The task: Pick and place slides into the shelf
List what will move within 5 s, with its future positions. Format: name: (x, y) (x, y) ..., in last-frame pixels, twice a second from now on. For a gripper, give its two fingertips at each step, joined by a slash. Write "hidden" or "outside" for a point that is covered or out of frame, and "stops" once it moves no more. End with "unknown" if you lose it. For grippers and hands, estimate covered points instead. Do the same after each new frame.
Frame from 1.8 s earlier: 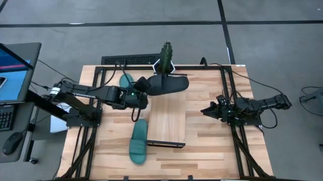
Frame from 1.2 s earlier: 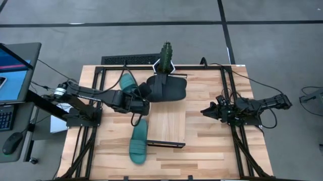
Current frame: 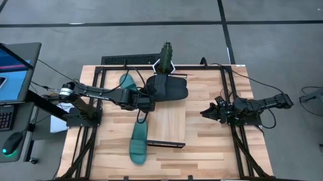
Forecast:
robot's left gripper: (145, 92)/(145, 92) (144, 93)/(144, 93) (146, 91)/(145, 92) (146, 91)/(145, 92) (147, 93)/(146, 93) (148, 90)/(144, 94) (144, 82)/(140, 86) (128, 85)/(128, 92) (125, 100)/(126, 107) (124, 109)/(126, 114) (127, 117)/(128, 120)

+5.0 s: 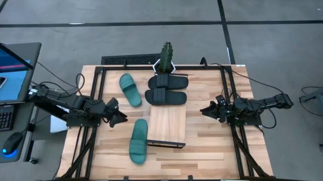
robot's left gripper: (127, 117)/(128, 120) (125, 107)/(127, 108) (125, 100)/(126, 100) (119, 94)/(119, 94) (122, 90)/(122, 90) (126, 89)/(126, 89) (128, 90)/(129, 91) (127, 87)/(129, 91) stops

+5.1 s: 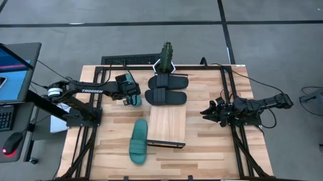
green slide sandal: (130, 90) (130, 90) (129, 89) (124, 87) (118, 85) (114, 82) (118, 83) (127, 88) (136, 93) (145, 100) (154, 107)
robot's left gripper: (127, 86)/(128, 90) (128, 85)/(129, 89) (125, 84)/(126, 87) (120, 82)/(120, 82) (111, 76)/(111, 76) (109, 74)/(109, 74) (111, 70)/(111, 70) (125, 77)/(125, 77) (136, 83)/(136, 83) (148, 90)/(148, 90) (159, 99)/(159, 99)

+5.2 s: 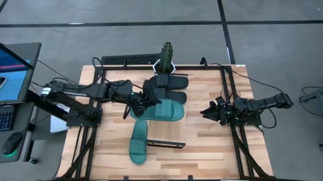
green slide sandal: (157, 110) (161, 116) (164, 118) (168, 115) (168, 114) stops
robot's left gripper: (161, 103)/(161, 103) (167, 109)/(167, 109) (169, 111)/(169, 111) (172, 108)/(172, 108) (174, 107)/(174, 107) (173, 103)/(173, 103) (173, 104)/(173, 104) stops

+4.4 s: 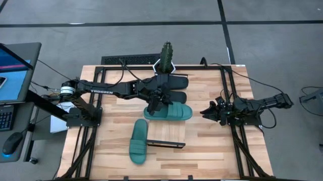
robot's left gripper: (173, 104)/(172, 105) (172, 104)/(172, 105) (173, 101)/(171, 105) (174, 99)/(170, 103) (173, 102)/(170, 106) (166, 100)/(163, 105) (142, 107)/(138, 112) (129, 111)/(127, 117) (122, 131)/(119, 135) (126, 141)/(124, 144) (114, 143)/(112, 145)

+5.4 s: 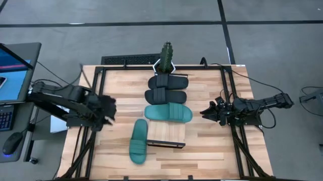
robot's left gripper: (114, 122)/(113, 126) (121, 117)/(119, 121) (132, 116)/(130, 120) (136, 114)/(135, 117) (138, 114)/(137, 117) (140, 114)/(139, 120) stops

